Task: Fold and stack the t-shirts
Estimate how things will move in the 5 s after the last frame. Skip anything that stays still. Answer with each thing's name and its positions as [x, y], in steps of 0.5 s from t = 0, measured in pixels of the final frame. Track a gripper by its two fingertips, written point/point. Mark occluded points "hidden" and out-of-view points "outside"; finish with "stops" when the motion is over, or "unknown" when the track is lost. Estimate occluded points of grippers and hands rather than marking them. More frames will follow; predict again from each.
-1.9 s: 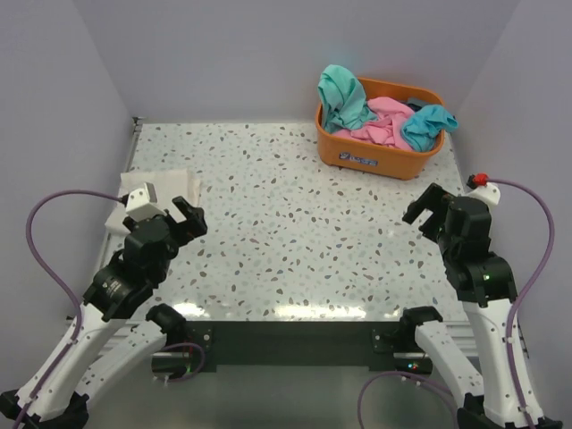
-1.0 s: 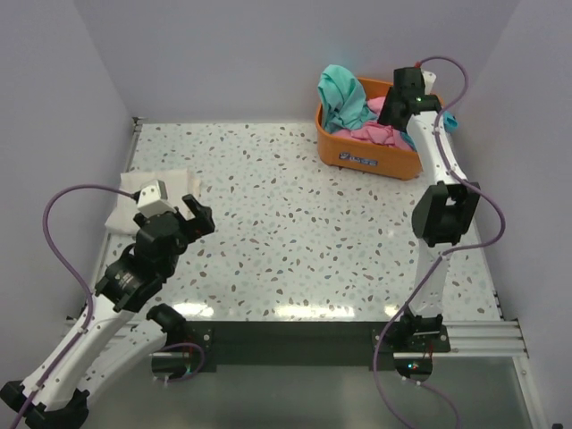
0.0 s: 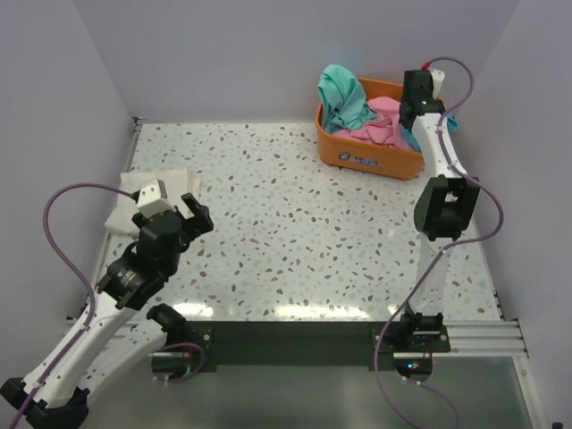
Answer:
turquoise t-shirt: [427, 126] [398, 110] [345, 171] [319, 235] [328, 233] [328, 233] [328, 233] [325, 233] [318, 186] [350, 211] [342, 241]
mint green t-shirt: [343, 99] [341, 89] stops
pink t-shirt: [381, 124] [350, 107] [344, 104] stops
robot's left gripper: [175, 219]/[206, 207] [178, 219]/[210, 208] [183, 220]/[213, 209] [185, 224]/[216, 213] [214, 266]/[242, 261] [230, 260]/[254, 255] [244, 250]/[244, 250] [237, 237]/[237, 237] [188, 187]/[188, 187] [103, 196]/[103, 196] [186, 203]/[186, 203]
robot's right gripper: [417, 123]/[417, 123] [416, 40]/[417, 40] [318, 80]/[318, 80] [375, 217]/[392, 223] [380, 237]/[411, 249] [376, 239]/[407, 251] [356, 195]/[385, 200] [371, 202]/[371, 202] [444, 134]/[444, 134] [550, 132]/[550, 132] [442, 131]/[442, 131]

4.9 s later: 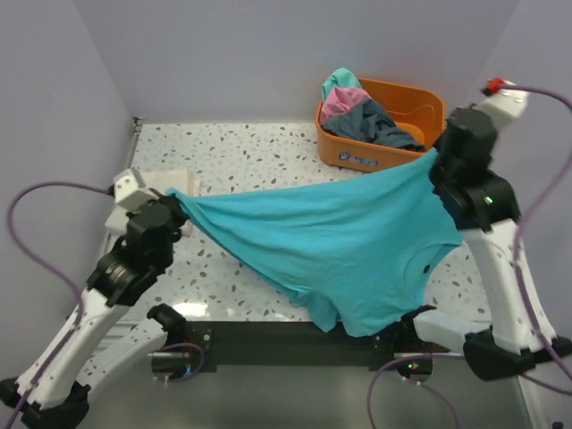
turquoise t-shirt: [344, 240] [329, 248] [329, 248] [329, 248] [329, 248] [321, 238] [318, 234] [318, 233] [317, 233] [303, 206] [308, 192]
robot's left gripper: [175, 196]/[175, 196] [182, 231]/[212, 219] [176, 233]/[205, 218] [178, 239]/[206, 224] [180, 238]/[208, 223] [183, 237]/[211, 222] [195, 239]/[221, 226] [206, 250]/[223, 244] [215, 245]/[215, 245] [192, 186]/[192, 186] [98, 137]/[98, 137]
robot's right gripper: [463, 126]/[463, 126] [391, 149]/[426, 158] [314, 261]/[346, 252] [306, 329]/[324, 317] [328, 331]/[331, 329] [358, 261]/[358, 261] [387, 226]/[388, 226] [391, 232]/[392, 232] [390, 230]/[390, 230] [417, 190]/[417, 190] [511, 151]/[511, 151]

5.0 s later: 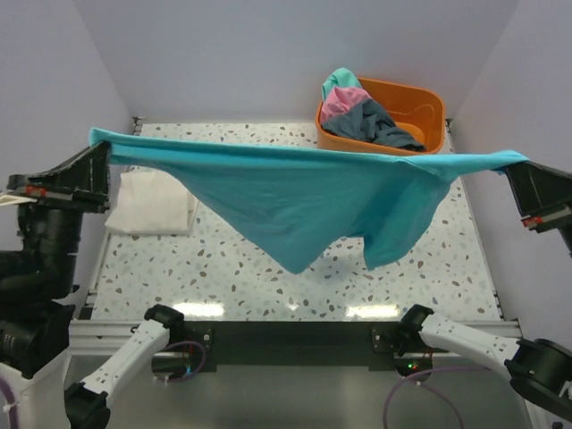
turquoise t-shirt: [308, 189] [301, 241] [293, 273] [291, 277] [291, 273] [295, 254] [297, 246] stops
robot's left gripper: [105, 137]/[105, 137] [115, 139]/[115, 139] [188, 195]/[218, 186] [188, 208]/[218, 200] [196, 230]/[225, 224] [207, 208]/[234, 202] [209, 200]/[237, 195] [200, 249]/[230, 242] [184, 287]/[211, 277] [185, 286]/[197, 280] [192, 280]/[200, 276]
robot's right gripper: [506, 150]/[506, 150] [500, 143]/[500, 143] [359, 179]/[370, 178] [349, 205]/[382, 206] [349, 233]/[378, 235] [347, 201]/[374, 204] [350, 200]/[379, 201] [338, 223]/[369, 222] [353, 237]/[385, 240] [357, 241]/[389, 245] [353, 250]/[385, 252]

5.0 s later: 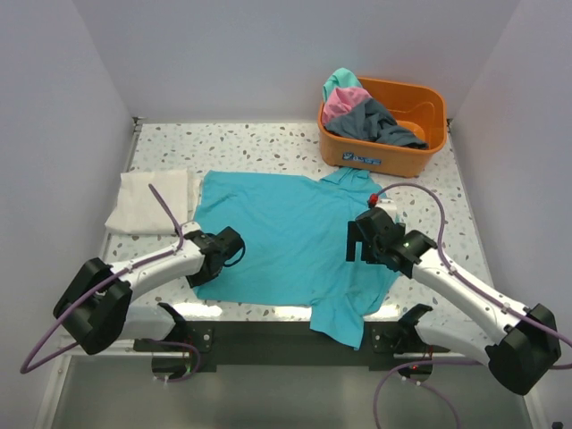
turquoise t-shirt: [297, 245] [297, 245] [297, 245] [297, 245] [298, 243] [298, 241] [299, 233] [298, 228] stops
robot's left gripper: [192, 280]/[201, 276] [194, 279]/[200, 276] [198, 278]/[198, 278] [196, 269]/[196, 269] [195, 266]/[195, 266] [194, 265]/[194, 265] [192, 250]/[192, 250] [192, 223]/[192, 223] [195, 239]/[206, 233] [194, 252]/[204, 247] [198, 254]/[198, 254]
robot's right gripper: [351, 252]/[384, 253] [348, 263]/[380, 261] [344, 272]/[375, 267] [330, 325]/[356, 306] [341, 357]/[361, 336] [359, 328]/[359, 328] [361, 264]/[361, 264] [366, 229]/[366, 229] [362, 235]/[363, 234] [362, 239]/[362, 239] [363, 240]/[363, 240]

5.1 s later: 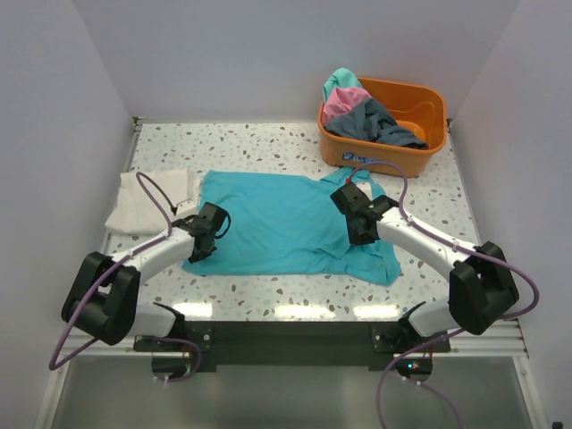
robot's left gripper: [196, 254]/[196, 254] [185, 247]/[185, 247] [183, 238]/[183, 238] [190, 226]/[194, 224] [184, 218]/[211, 203] [196, 239]/[224, 228] [195, 242]/[223, 231] [195, 245]/[223, 234] [197, 240]/[225, 229] [207, 238]/[234, 228] [202, 257]/[227, 243]
robot's right gripper: [363, 240]/[363, 240] [366, 237]/[366, 237] [375, 226]/[375, 226] [375, 220]/[376, 220] [354, 213]/[384, 211] [331, 239]/[352, 243] [338, 240]/[338, 240] [332, 211]/[337, 211] [335, 216]/[365, 217] [348, 261]/[377, 270] [361, 267]/[386, 284]

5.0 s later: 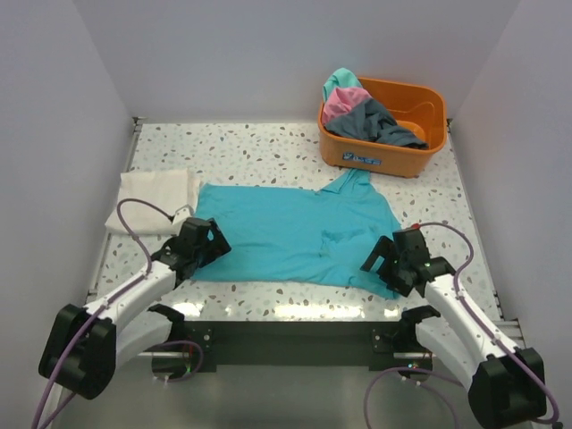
turquoise t-shirt: [300, 235] [299, 247] [299, 248] [299, 248] [299, 248] [299, 248] [297, 248] [296, 248] [296, 257] [295, 263] [294, 265]
robot's left gripper: [201, 259]/[226, 245] [196, 273]/[222, 258] [193, 216]/[222, 203] [204, 202]/[229, 195] [209, 198]/[220, 194] [213, 199]/[213, 199] [210, 201]/[210, 201] [207, 202]/[207, 202] [203, 217]/[203, 217] [201, 230]/[201, 230] [182, 245]/[210, 232]
robot's right gripper: [362, 268]/[387, 286] [366, 279]/[392, 297] [346, 212]/[378, 221] [322, 180]/[351, 187] [321, 172]/[348, 181] [329, 183]/[355, 193] [339, 188]/[343, 190] [348, 187]/[349, 187] [353, 209]/[354, 209] [356, 244]/[358, 245] [347, 262]/[373, 272]

